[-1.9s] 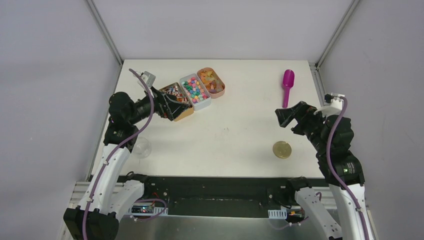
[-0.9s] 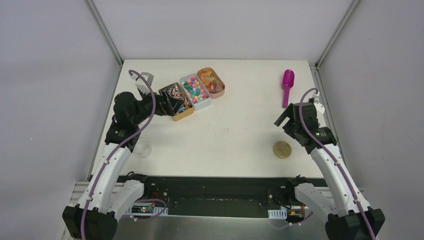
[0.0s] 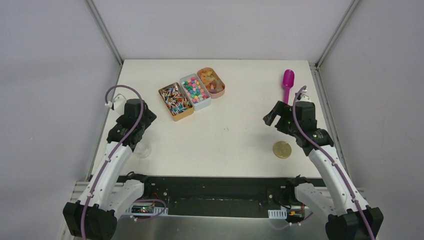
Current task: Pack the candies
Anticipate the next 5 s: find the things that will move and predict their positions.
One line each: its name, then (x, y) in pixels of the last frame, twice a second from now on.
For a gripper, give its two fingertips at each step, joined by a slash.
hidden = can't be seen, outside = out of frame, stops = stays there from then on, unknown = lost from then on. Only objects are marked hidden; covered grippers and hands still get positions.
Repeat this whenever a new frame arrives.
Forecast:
clear round jar: (141, 148) (142, 148) (147, 144) (164, 129) (208, 129) (228, 127) stops
robot's left gripper: (138, 125)/(148, 116) (139, 141)/(147, 133) (145, 136)/(145, 136) (169, 119)/(169, 119) (215, 126)/(215, 126) (235, 128)/(236, 129) (225, 108)/(241, 115) (185, 93)/(205, 98) (161, 101)/(179, 99) (162, 110)/(179, 107) (162, 109)/(178, 107)
robot's right gripper: (265, 117)/(280, 124) (266, 117)/(282, 123) (266, 119)/(282, 124) (267, 118)/(283, 124) (276, 115)/(292, 125) (281, 114)/(296, 126) (277, 112)/(293, 122) (270, 112)/(286, 117) (275, 102)/(291, 105) (282, 97)/(295, 99) (282, 102)/(290, 103)

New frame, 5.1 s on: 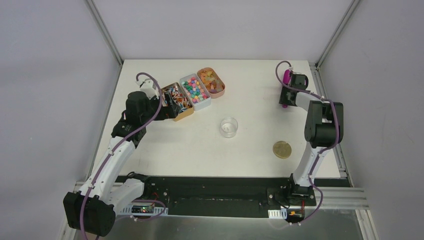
magenta plastic scoop: (288, 86) (287, 87) (281, 77) (244, 74) (210, 96) (205, 101) (203, 105) stops
robot's left gripper: (162, 109)/(178, 107) (162, 109)/(178, 107) (162, 109)/(177, 107) (174, 98)/(186, 96) (183, 81)/(194, 78) (186, 83)/(195, 81) (191, 85)/(193, 85) (195, 90)/(195, 90) (190, 95)/(190, 95) stops
robot's right gripper: (283, 102)/(289, 103) (285, 102)/(288, 103) (287, 98)/(291, 98) (250, 97)/(254, 96) (225, 118)/(227, 116) (220, 123)/(223, 120) (220, 125)/(223, 122) (221, 128)/(226, 122) (217, 121)/(228, 109) (217, 118)/(224, 111) (217, 116)/(220, 112)

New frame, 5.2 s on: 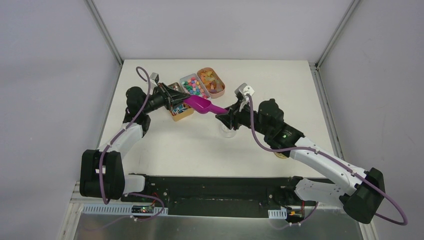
magenta plastic scoop: (204, 106) (202, 106) (201, 99) (197, 98) (185, 101) hidden hidden hidden hidden hidden hidden
robot's left gripper: (189, 94)/(189, 94) (189, 99)/(189, 94) (173, 95)/(179, 84) (144, 89)/(153, 79) (141, 94)/(145, 88) (150, 90)/(153, 87) (156, 93)/(158, 90) stops
robot's right gripper: (216, 115)/(219, 111) (215, 114)/(218, 112) (213, 107)/(216, 104) (203, 100)/(207, 98) (188, 105)/(191, 103) (186, 106)/(189, 104) (185, 107)/(188, 104) (183, 108)/(186, 105) (186, 112)/(189, 110) (188, 113)/(190, 110) (185, 109)/(188, 107)

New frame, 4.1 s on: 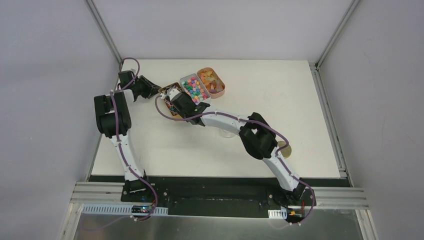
magenta plastic scoop: hidden hidden hidden hidden hidden (183, 101) (189, 94) (208, 97) (224, 110) (235, 122) (237, 129)
robot's left gripper: (159, 91)/(161, 88) (159, 92)/(161, 89) (159, 92)/(161, 89) (159, 91)/(161, 88) (159, 90)/(161, 87) (159, 90)/(162, 84) (154, 88)/(160, 79) (156, 84)/(165, 73) (162, 99)/(174, 90) (160, 109)/(174, 101) (158, 111)/(172, 103)
robot's right gripper: (187, 113)/(190, 110) (187, 112)/(190, 110) (186, 110)/(188, 108) (184, 110)/(187, 107) (188, 111)/(191, 109) (193, 112)/(196, 109) (202, 107)/(205, 104) (222, 111)/(225, 108) (242, 124)/(245, 120) (255, 132)/(257, 129) (258, 138)/(261, 135)

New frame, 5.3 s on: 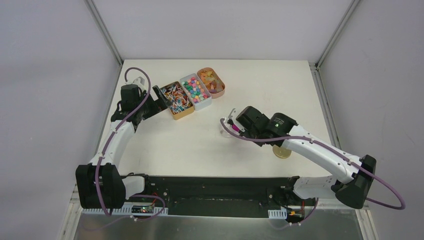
magenta plastic scoop: (237, 129) (223, 121) (208, 114) (199, 110) (198, 110) (193, 107) (185, 104) hidden hidden hidden hidden
robot's left gripper: (156, 112)/(170, 104) (157, 111)/(170, 104) (173, 105)/(180, 100) (182, 110)/(187, 105) (184, 111)/(188, 106) (172, 105)/(183, 96) (151, 90)/(162, 79) (145, 91)/(151, 83) (151, 93)/(156, 87) (156, 94)/(160, 90) (157, 94)/(160, 89)
robot's right gripper: (258, 137)/(260, 133) (255, 136)/(258, 132) (229, 128)/(231, 124) (213, 119)/(216, 115) (206, 113)/(209, 110) (201, 112)/(204, 108) (191, 104)/(194, 101) (185, 102)/(188, 99) (186, 106)/(188, 102) stops

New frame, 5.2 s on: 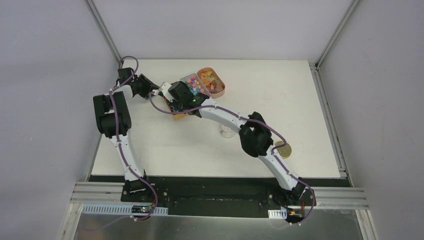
magenta plastic scoop: hidden hidden hidden hidden (180, 106) (180, 104) (180, 103) (183, 102) (188, 101) (188, 95) (201, 90)
robot's left gripper: (157, 93)/(160, 89) (158, 93)/(161, 89) (158, 93)/(161, 88) (154, 93)/(158, 87) (153, 94)/(158, 87) (153, 94)/(157, 88) (151, 94)/(155, 88) (150, 94)/(154, 88) (150, 97)/(154, 91) (152, 103)/(156, 97) (159, 109)/(162, 105)
robot's right gripper: (182, 106)/(184, 103) (183, 108)/(185, 105) (184, 109)/(186, 107) (186, 111)/(188, 108) (187, 110)/(190, 107) (188, 108)/(191, 106) (188, 108)/(191, 105) (191, 107)/(193, 104) (194, 108)/(197, 105) (198, 105)/(201, 102) (212, 103)/(215, 100)

